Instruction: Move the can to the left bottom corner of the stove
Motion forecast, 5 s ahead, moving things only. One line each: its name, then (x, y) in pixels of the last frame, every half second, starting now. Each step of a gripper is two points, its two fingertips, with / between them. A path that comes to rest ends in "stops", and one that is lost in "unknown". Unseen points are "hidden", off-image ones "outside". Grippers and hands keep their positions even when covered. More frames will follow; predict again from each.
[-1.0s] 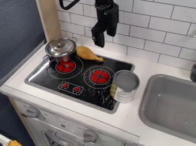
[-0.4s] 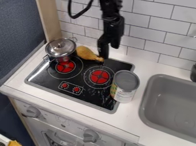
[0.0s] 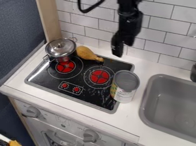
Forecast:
tin can with grey lid: (125, 86) (125, 86) (125, 86) (125, 86) (123, 86) (114, 83) (101, 79) (88, 75) (74, 73) (62, 72) (58, 69)
black robot gripper: (118, 57)/(120, 55) (143, 77)/(145, 74) (155, 95)/(157, 93) (150, 105)/(152, 102) (137, 105)/(139, 102) (125, 100)/(127, 97) (111, 94)/(113, 91) (97, 88)/(99, 85) (84, 83)/(86, 80) (72, 79)/(74, 76) (68, 77)/(70, 74)

